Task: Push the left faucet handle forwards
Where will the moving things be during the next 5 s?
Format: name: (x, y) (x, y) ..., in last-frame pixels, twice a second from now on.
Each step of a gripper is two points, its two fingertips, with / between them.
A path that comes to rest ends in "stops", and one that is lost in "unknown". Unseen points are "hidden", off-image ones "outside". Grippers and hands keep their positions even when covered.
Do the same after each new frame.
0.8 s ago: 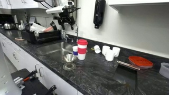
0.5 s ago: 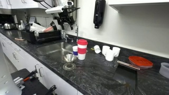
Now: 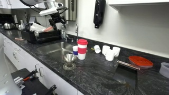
gripper: (65, 28)/(57, 30) (65, 28)/(57, 30) (62, 29)/(54, 31) (63, 32)/(56, 34) (63, 32)/(56, 34) (63, 32)/(56, 35) (65, 32)/(59, 35) (67, 33)/(61, 36) (67, 33)/(61, 36) (65, 32)/(60, 35) (67, 33)/(62, 37)

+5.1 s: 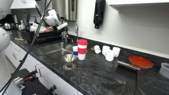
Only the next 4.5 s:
gripper: (67, 33)/(62, 37) (69, 34)/(64, 37) (72, 36)/(68, 39) (71, 36)/(67, 39) (70, 38)/(68, 39) (69, 39)/(68, 39) stops

